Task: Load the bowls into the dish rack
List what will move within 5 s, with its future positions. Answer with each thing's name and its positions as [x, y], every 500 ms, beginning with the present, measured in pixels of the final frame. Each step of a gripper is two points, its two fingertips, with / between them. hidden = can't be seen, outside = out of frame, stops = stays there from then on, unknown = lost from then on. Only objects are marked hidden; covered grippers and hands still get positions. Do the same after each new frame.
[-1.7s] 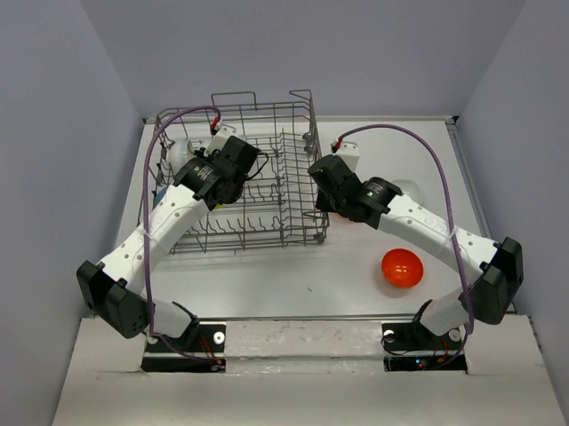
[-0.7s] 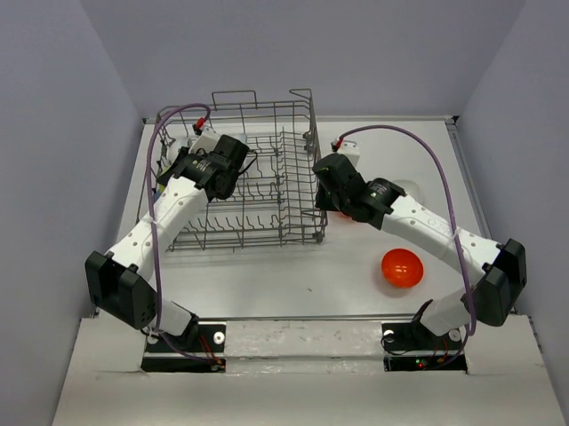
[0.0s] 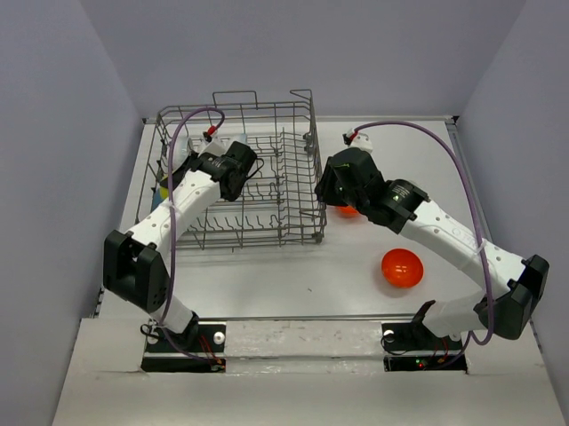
lime green bowl: [177, 185] [182, 190] [186, 194] [190, 197] [191, 198] [192, 197] [192, 197] [193, 198] hidden hidden hidden
robot's left gripper: [165, 184]/[165, 184] [175, 185]/[175, 185] [180, 187]/[180, 187] [183, 189]/[183, 189] [185, 189]/[185, 189] [187, 187]/[187, 187] [188, 187]/[188, 187] [188, 189]/[188, 189] [188, 190]/[188, 190] [191, 193]/[191, 193] [193, 195]/[193, 195]

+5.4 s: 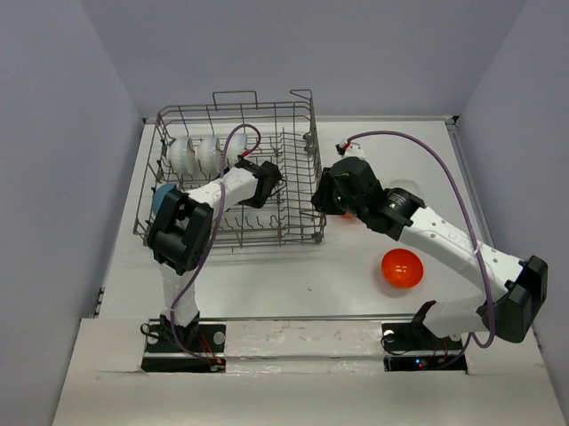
lime green bowl: hidden [205, 210] [207, 211] [206, 211] [199, 206] [191, 200] [187, 192] [185, 189] [185, 187] [185, 184] [185, 180]
robot's left gripper: [195, 197]/[195, 197] [197, 198]/[197, 198] [198, 198]/[201, 202] [202, 201]/[202, 201] [197, 199]/[197, 199] [192, 194]/[192, 194] [177, 189]/[177, 189] [176, 186]/[176, 186] [175, 186]/[175, 186] [175, 182]/[175, 182] [177, 178]/[177, 178]

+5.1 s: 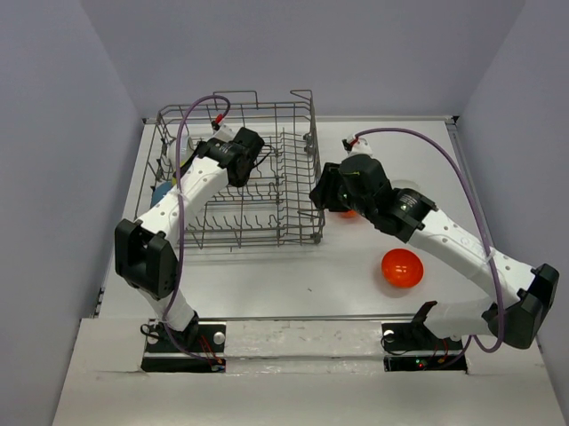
lime green bowl: [185, 179] [199, 165] [240, 154] [272, 140] [337, 144] [357, 163] [354, 176] [354, 173] stops
robot's left gripper: [178, 176]/[178, 176] [179, 165]/[179, 165] [215, 148]/[215, 148] [251, 138]/[251, 138] [325, 134]/[325, 134] [338, 146]/[338, 146] [334, 169]/[334, 169] [332, 165]/[332, 165] [338, 159]/[338, 159] stops
robot's right gripper: [310, 193]/[320, 193] [310, 181]/[326, 183] [310, 173]/[329, 174] [326, 167]/[345, 166] [373, 162]/[393, 165] [374, 161]/[393, 163] [374, 151]/[387, 153] [373, 151]/[389, 153] [369, 153]/[385, 154] [367, 154]/[381, 155] [365, 156]/[373, 156]

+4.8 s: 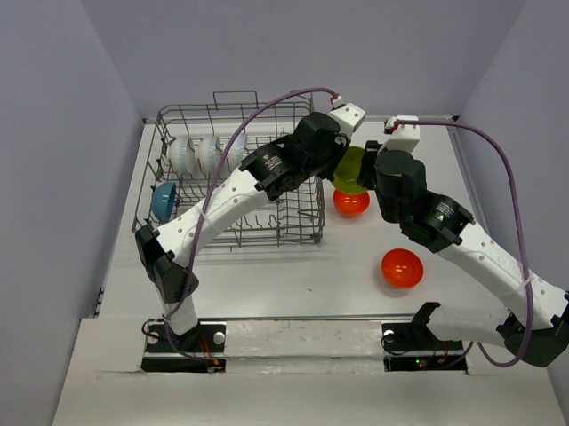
lime green bowl: [352, 170] [349, 171] [349, 172] [349, 167] [349, 166] [349, 166] [348, 166] [344, 160] [343, 167] stops
robot's left gripper: [335, 160]/[335, 160] [332, 160]/[332, 160] [332, 160]/[332, 160] [333, 151]/[339, 155] [333, 150]/[339, 153] [328, 142]/[343, 152] [308, 129]/[325, 139] [325, 206]/[338, 220] [317, 200]/[330, 211] [323, 196]/[335, 207] [324, 201]/[336, 215]
robot's right gripper: [363, 155]/[375, 156] [368, 156]/[371, 156] [369, 158]/[371, 158] [372, 161]/[372, 161] [372, 162]/[372, 162] [373, 160]/[373, 160] [372, 161]/[372, 161] [369, 154]/[369, 154] [367, 162]/[367, 162] stops

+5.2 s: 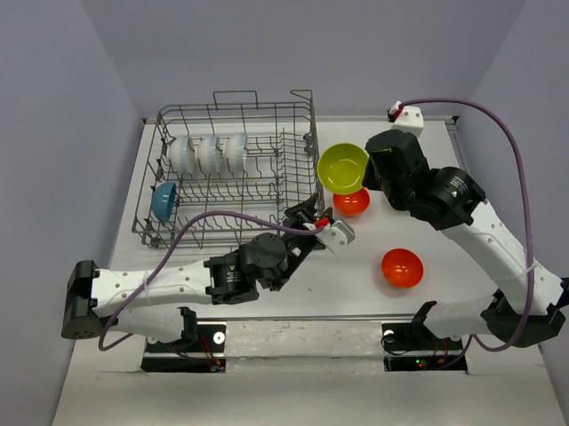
robot's left gripper: [318, 193]/[331, 207] [327, 188]/[338, 204] [343, 199]/[350, 214] [341, 193]/[346, 207] [343, 194]/[347, 206] [346, 199]/[346, 199] [346, 200]/[346, 200] [347, 199]/[347, 199] [353, 197]/[353, 197] stops
robot's right gripper: [368, 164]/[368, 164] [369, 164]/[369, 164] [368, 165]/[368, 165] [366, 168]/[366, 168] [366, 168]/[366, 168] [366, 168]/[366, 168] [366, 169]/[366, 169] [368, 169]/[368, 169] [371, 172]/[374, 172] stops

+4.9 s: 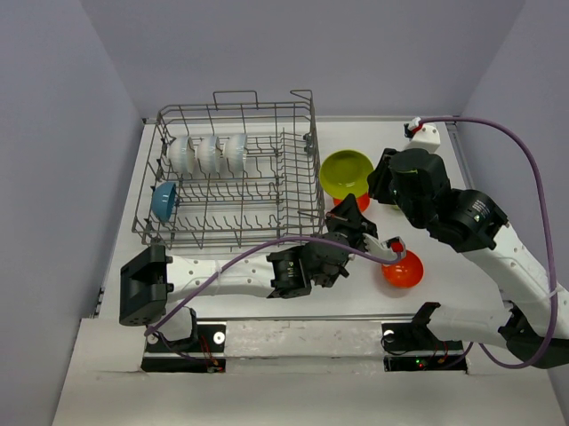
robot's left gripper: [353, 197]/[353, 197] [352, 196]/[352, 196] [352, 196]/[352, 196] [353, 196]/[353, 196] [353, 196]/[353, 196] [354, 198]/[354, 198] [355, 198]/[355, 198] [355, 191]/[355, 195] [351, 185]/[353, 193] [354, 185]/[354, 186] [356, 187]/[356, 187]

